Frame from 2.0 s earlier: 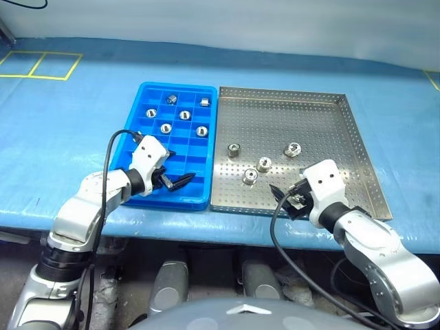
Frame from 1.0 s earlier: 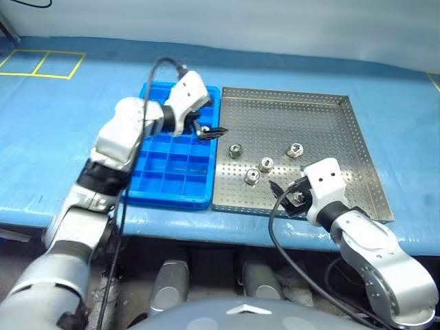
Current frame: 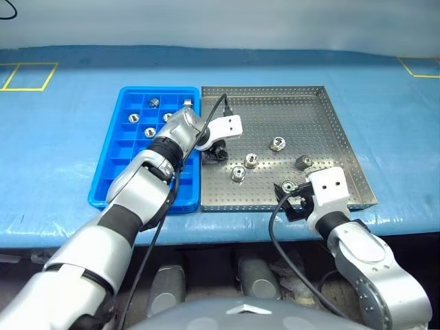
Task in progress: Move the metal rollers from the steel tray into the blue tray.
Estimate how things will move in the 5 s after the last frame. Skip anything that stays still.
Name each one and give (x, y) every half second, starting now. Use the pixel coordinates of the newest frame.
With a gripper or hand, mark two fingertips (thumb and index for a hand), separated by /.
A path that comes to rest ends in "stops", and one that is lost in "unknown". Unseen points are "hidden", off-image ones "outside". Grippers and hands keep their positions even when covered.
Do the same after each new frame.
metal roller: (219, 148) (182, 134) (144, 129) (146, 139) hidden (134, 144) (132, 145) (133, 145) hidden (150, 138) hidden
metal roller: (238, 174) (246, 175) (254, 176) (254, 176) (252, 176) (246, 175) (244, 174) (217, 137) (172, 143) (161, 159) hidden
metal roller: (251, 161) (259, 162) hidden hidden (266, 164) (259, 163) (257, 162) (257, 162) hidden (272, 166) (267, 164)
metal roller: (277, 144) (287, 147) (297, 151) (297, 151) (294, 150) (287, 147) (284, 146) (284, 146) (295, 151) (300, 152) (295, 150)
metal roller: (303, 162) (312, 167) (322, 173) (322, 173) (320, 171) (313, 167) (310, 165) (311, 166) (321, 172) (326, 174) (321, 171)
metal roller: (289, 188) hidden hidden (305, 196) hidden (294, 191) (294, 191) hidden (306, 197) stops
left gripper: (225, 157)/(221, 142) (188, 141)/(180, 128) (151, 133)/(140, 124) (153, 138)/(139, 134) (210, 117)/(177, 103) (245, 177)/(231, 154) (247, 182)/(240, 165) (225, 142)/(211, 131) (180, 146)/(165, 138) (170, 160)/(153, 154) (222, 150)/(197, 134)
right gripper: (274, 183)/(307, 177) (251, 175)/(283, 163) (230, 169)/(257, 152) (225, 173)/(253, 155) (250, 178)/(281, 163) (269, 184)/(302, 175) (273, 185)/(306, 177) (254, 178)/(286, 165) (221, 179)/(246, 157) (209, 182)/(232, 158) (228, 183)/(253, 163)

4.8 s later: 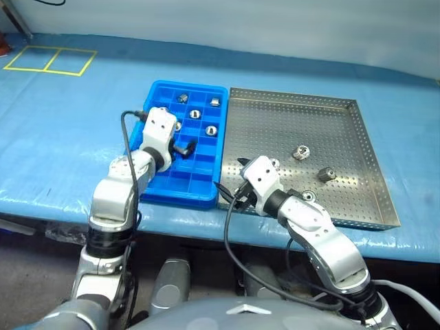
metal roller: hidden (134, 144) (129, 146) hidden hidden (159, 135) (162, 135) (153, 138) (142, 142) stops
metal roller: hidden (149, 164) (145, 166) hidden hidden (172, 156) (174, 155) hidden (157, 162) stops
metal roller: (273, 166) (259, 162) (254, 162) (215, 152) (177, 143) (148, 160) (148, 173) (140, 176) (131, 181) stops
metal roller: (300, 153) (286, 147) (280, 145) (288, 148) (295, 151) (306, 156) (313, 159) (305, 155) (294, 150) (290, 148) (261, 140)
metal roller: (327, 175) (312, 166) (307, 164) (314, 168) (322, 172) (332, 178) (338, 182) (331, 177) hidden (320, 171) (323, 172)
metal roller: (308, 198) hidden (291, 189) (297, 192) (303, 196) (312, 201) (317, 205) hidden (300, 195) hidden hidden
left gripper: (196, 141)/(165, 129) (261, 163)/(245, 142) (263, 173)/(252, 154) (225, 159)/(211, 146) (187, 146)/(170, 138) (158, 162)/(141, 157) (160, 166)/(134, 161) (219, 154)/(190, 142) (261, 186)/(240, 159) (259, 193)/(238, 166) (242, 185)/(219, 162)
right gripper: (214, 181)/(237, 159) (249, 184)/(278, 169) (257, 184)/(288, 171) (235, 182)/(263, 164) (213, 180)/(237, 157) (192, 186)/(213, 160) (187, 190)/(207, 163) (247, 146)/(279, 140) (282, 142)/(314, 143) (281, 145)/(302, 145) (253, 141)/(269, 138)

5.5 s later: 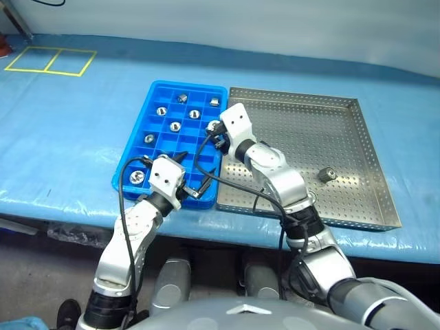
metal roller: (149, 139) (158, 137) (163, 135) (169, 134) (151, 140) (136, 144) (136, 144) (139, 143) (141, 142) stops
metal roller: (163, 159) (170, 157) (176, 156) (181, 155) (164, 159) (151, 164) (151, 164) (153, 163) (155, 162) stops
metal roller: (137, 177) hidden hidden hidden (137, 178) (125, 184) (125, 184) (127, 183) (130, 181) stops
metal roller: (214, 128) (207, 132) (207, 137) (208, 142) (191, 144) (177, 145) (177, 145) (180, 145) (182, 145) stops
metal roller: (327, 175) (336, 181) (342, 184) (347, 188) (330, 176) (316, 166) (307, 168) (314, 159) (322, 150) (328, 142) (334, 134)
metal roller: (309, 198) (315, 203) (320, 207) (324, 210) (309, 200) (296, 192) (296, 190) (299, 187) (302, 184) (305, 182) (306, 182)
left gripper: (215, 168)/(188, 151) (210, 171)/(182, 153) (210, 172)/(183, 153) (210, 173)/(184, 152) (236, 177)/(212, 154) (255, 184)/(234, 158) (254, 184)/(232, 158) (251, 184)/(229, 158) (249, 183)/(226, 159) stops
right gripper: (208, 133)/(221, 124) (203, 136)/(218, 126) (203, 138)/(220, 128) (203, 141)/(223, 131) (264, 145)/(291, 142) (305, 155)/(330, 156) (298, 167)/(316, 166) (293, 168)/(316, 166) (288, 169)/(316, 167) (286, 171)/(317, 170) (294, 178)/(318, 177)

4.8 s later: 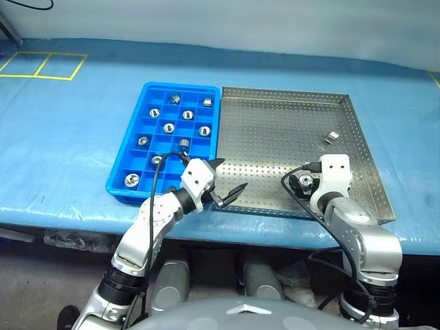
metal roller: (143, 142) (144, 141) (144, 141) (155, 137) (171, 133) (181, 132) (182, 132) (168, 135) (153, 139) (145, 141) (146, 141)
metal roller: (157, 162) (157, 161) (157, 161) (168, 158) (182, 155) (192, 153) (192, 154) (179, 156) (166, 159) (159, 161) (159, 161)
metal roller: (131, 180) (132, 180) (132, 180) (141, 176) (155, 170) (165, 167) (168, 167) hidden (141, 177) (134, 180) (134, 179)
metal roller: (184, 144) (185, 144) (184, 144) (196, 143) (210, 142) (220, 142) (220, 143) (207, 143) (194, 144) (186, 144) (187, 144)
metal roller: (331, 138) (339, 130) (346, 120) (362, 127) (382, 139) (396, 148) (397, 149) (380, 138) (366, 129) hidden hidden
metal roller: (306, 182) (307, 182) (294, 162) (256, 147) (231, 157) (228, 165) (228, 170) (217, 171) (209, 171) hidden hidden
left gripper: (247, 183)/(225, 159) (246, 183)/(224, 159) (241, 177)/(217, 157) (208, 175)/(180, 159) (193, 178)/(163, 166) (196, 179)/(165, 166) (205, 175)/(175, 160) (221, 171)/(193, 152) (250, 172)/(223, 149) (259, 174)/(235, 148) (258, 175)/(233, 151)
right gripper: (291, 176)/(320, 175) (297, 180)/(316, 179) (285, 161)/(303, 158) (247, 148)/(264, 143) (222, 160)/(239, 153) (217, 167)/(236, 158) (219, 158)/(248, 147) (267, 119)/(299, 117) (305, 113)/(337, 116) (326, 113)/(355, 120) (333, 114)/(360, 124)
hand on the left: outside outside outside outside outside outside outside outside outside (33, 126)/(70, 138) (72, 128)/(94, 140)

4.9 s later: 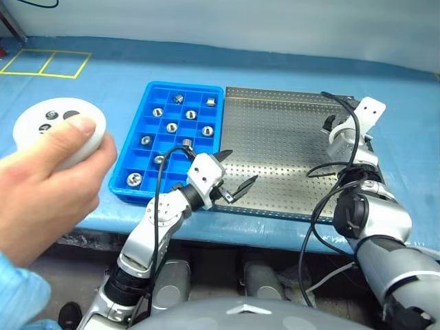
metal roller: (146, 141) (146, 141) (146, 141) (146, 141) (146, 141) (146, 141) (146, 141) (148, 140) (162, 136) (168, 134) (161, 136)
metal roller: (159, 161) (159, 161) (159, 161) (159, 161) (159, 161) (159, 161) (159, 161) hidden (177, 155) (180, 155) hidden
metal roller: (134, 179) (134, 179) (134, 179) (134, 179) (134, 179) (134, 179) (135, 179) (136, 179) (147, 173) (153, 171) (147, 174)
metal roller: (187, 144) (187, 144) (187, 144) (186, 144) (186, 144) (186, 144) (187, 144) (188, 144) (201, 143) (207, 142) (201, 143)
metal roller: hidden hidden hidden (299, 162) (299, 162) (298, 163) (284, 157) (247, 142) (207, 162) (198, 179) (187, 184)
metal roller: hidden hidden hidden (198, 170) (198, 170) (198, 170) (199, 170) (200, 170) hidden hidden (208, 171)
left gripper: (258, 175)/(232, 151) (260, 175)/(234, 151) (262, 178)/(237, 153) (265, 181)/(240, 156) (266, 182)/(242, 157) (266, 183)/(241, 157) (253, 179)/(228, 154) (224, 170)/(198, 148) (197, 179)/(168, 163) (195, 179)/(165, 165) (204, 165)/(175, 149)
right gripper: (333, 115)/(360, 125) (333, 110)/(360, 120) (313, 123)/(342, 130) (293, 137)/(325, 140) (285, 146)/(315, 148) (287, 155)/(310, 156) (274, 155)/(292, 155) (238, 142)/(255, 137) (200, 166)/(215, 157) (186, 179)/(207, 168) (219, 159)/(247, 148)
hand on the left: (89, 122)/(108, 138) (3, 150)/(37, 148) outside outside outside outside outside outside outside outside outside
hand on the right: outside (353, 126)/(346, 115) (349, 136)/(342, 123) (344, 147)/(337, 131) (410, 180)/(406, 158) outside outside outside outside outside outside

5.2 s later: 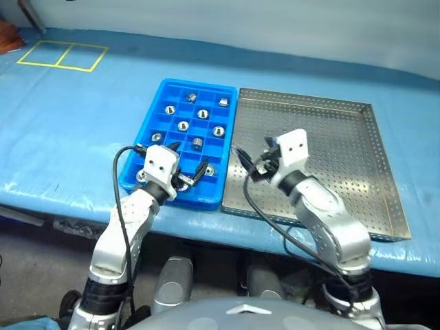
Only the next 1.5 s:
metal roller: (157, 138) (146, 141) (143, 142) (142, 142)
metal roller: (143, 176) (134, 180) (132, 181) (131, 181)
metal roller: (197, 144) (187, 145) (184, 145) (183, 145)
metal roller: (208, 171) (200, 171) (196, 171) (195, 171)
right gripper: (236, 148)/(266, 138) (253, 164)/(284, 154) (253, 171)/(284, 160) (253, 174)/(283, 164)

